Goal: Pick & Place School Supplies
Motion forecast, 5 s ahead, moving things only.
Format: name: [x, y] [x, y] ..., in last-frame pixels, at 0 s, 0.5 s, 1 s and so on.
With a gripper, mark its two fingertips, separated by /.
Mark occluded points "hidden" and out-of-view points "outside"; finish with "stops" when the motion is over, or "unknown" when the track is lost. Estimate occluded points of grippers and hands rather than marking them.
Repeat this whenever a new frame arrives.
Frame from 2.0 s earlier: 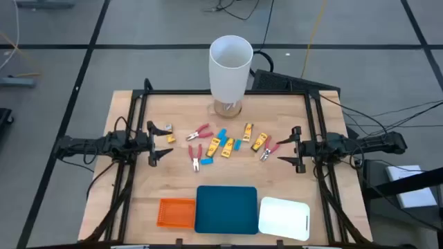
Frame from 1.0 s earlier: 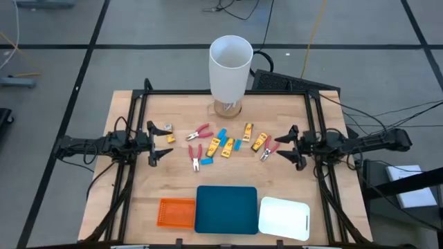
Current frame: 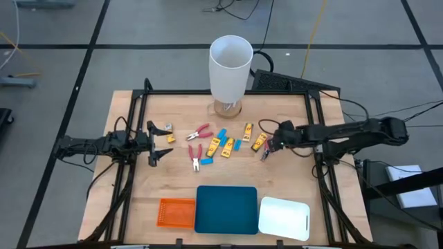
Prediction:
pink-handled pliers: [269, 149] [269, 149] [269, 149] [269, 150] [271, 151] [267, 149] [264, 147] [264, 158] [266, 175] [274, 196] [277, 209]
robot's right gripper: [273, 142]/[282, 139] [271, 147]/[280, 145] [272, 145]/[280, 143] [273, 143]/[276, 142] [272, 141]/[273, 140] [266, 137]/[267, 137] [261, 133]/[262, 132] [258, 146]/[259, 145] [258, 166]/[258, 165] [266, 188]/[266, 186] [267, 202]/[267, 200]

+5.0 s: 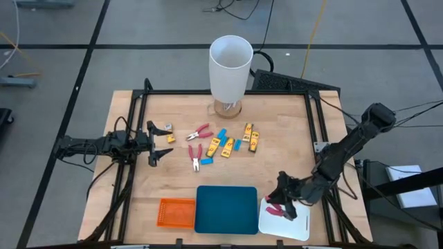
pink-handled pliers: [277, 209] [281, 218] [282, 219] [269, 220] [273, 219] [276, 218] stops
robot's left gripper: [173, 134]/[174, 149] [173, 134]/[174, 149] [173, 134]/[174, 149] [173, 134]/[174, 149] [173, 134]/[174, 149] [173, 134]/[174, 149] [173, 134]/[174, 149] [171, 130]/[172, 143] [175, 135]/[177, 145] [179, 149]/[186, 156] [186, 150]/[193, 155]
robot's right gripper: [267, 202]/[267, 200] [271, 211]/[270, 210] [271, 212]/[271, 210] [272, 214]/[271, 209] [274, 216]/[272, 211] [257, 190]/[256, 183] [244, 171]/[242, 165] [258, 167]/[256, 162] [259, 160]/[258, 156] [257, 155]/[256, 151] [257, 154]/[256, 150]

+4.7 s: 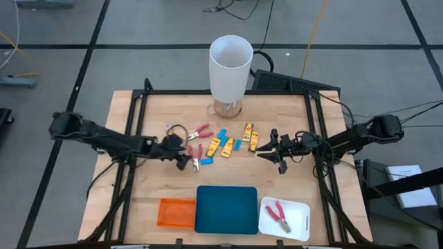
pink-handled pliers: [195, 157] [195, 157] [194, 156] [194, 154] [193, 146] [191, 138] [189, 136] [187, 132] [208, 137] [228, 142] [233, 144]
robot's left gripper: [186, 149]/[193, 157] [189, 150]/[196, 155] [187, 151]/[191, 153] [191, 143]/[193, 146] [187, 133]/[189, 135] [192, 127]/[194, 129] [190, 129]/[190, 131] [193, 126]/[194, 128] [216, 134]/[216, 136] [239, 139]/[238, 141] [239, 138]/[238, 140]
robot's right gripper: [257, 154]/[256, 150] [257, 154]/[256, 150] [256, 154]/[256, 151] [256, 155]/[256, 151] [256, 155]/[255, 152] [256, 156]/[255, 152] [255, 151]/[255, 148] [254, 144]/[255, 141] [254, 144]/[255, 140] [253, 150]/[254, 141] [239, 154]/[241, 143]

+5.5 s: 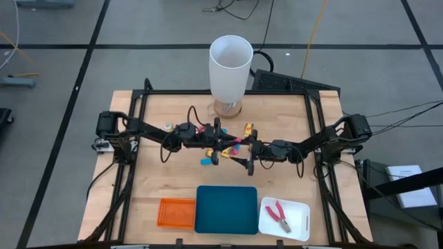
pink-handled pliers: [233, 146] [233, 147] [233, 147] [234, 145] [235, 145] [237, 145] [242, 148] [260, 175] [273, 195] [277, 203] [280, 209]
robot's left gripper: [239, 140]/[239, 142] [239, 140]/[239, 143] [239, 140]/[239, 143] [239, 136]/[239, 140] [238, 135]/[239, 142] [229, 126]/[231, 139] [217, 126]/[218, 140] [207, 123]/[209, 137] stops
robot's right gripper: [230, 157]/[232, 143] [228, 155]/[230, 142] [229, 153]/[230, 145] [229, 151]/[229, 147] [229, 151]/[230, 148] [229, 151]/[230, 148] [239, 154]/[239, 150] [256, 181]/[255, 177] [273, 208]/[271, 204] [286, 218]/[286, 215] [291, 224]/[292, 221]

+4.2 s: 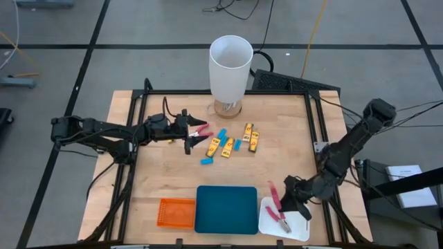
pink-handled pliers: [276, 199] [278, 206] [280, 212] [281, 216] [280, 218] stops
robot's left gripper: [207, 123]/[209, 136] [207, 124]/[209, 137] [207, 124]/[209, 137] [207, 124]/[209, 137] [207, 124]/[209, 137] [207, 125]/[209, 137] [204, 123]/[208, 134] [192, 127]/[200, 137] [189, 130]/[196, 140] [189, 132]/[195, 142] [187, 136]/[193, 146]
robot's right gripper: [279, 211]/[278, 208] [288, 221]/[288, 218] [292, 225]/[293, 223] [288, 224]/[289, 219] [286, 230]/[286, 226] [272, 214]/[269, 207] [248, 168]/[248, 161] [244, 163]/[246, 150] [254, 162]/[255, 149] stops

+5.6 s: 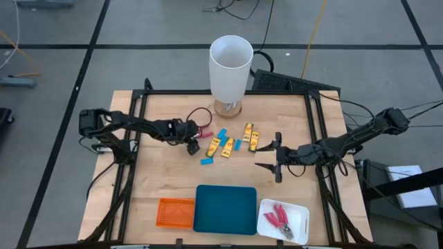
pink-handled pliers: [200, 133] [199, 132] [200, 131] [207, 130] [217, 132] [227, 134] [231, 135] [232, 136] [233, 136] [244, 152] [256, 174]
robot's left gripper: [186, 139]/[191, 147] [188, 141]/[190, 144] [189, 138]/[191, 141] [203, 131]/[205, 136] [210, 131]/[213, 136] [218, 134]/[221, 138] [220, 135]/[223, 139] [222, 136]/[225, 141] [221, 135]/[226, 143] [218, 143]/[223, 153] [220, 138]/[224, 149]
robot's right gripper: [255, 163]/[255, 151] [255, 163]/[256, 151] [255, 163]/[255, 152] [254, 162]/[254, 151] [242, 164]/[243, 152] [233, 147]/[236, 138] [233, 143]/[236, 134] [234, 141]/[235, 136] [234, 140]/[235, 137] [244, 149]/[245, 146] [273, 200]/[271, 196]

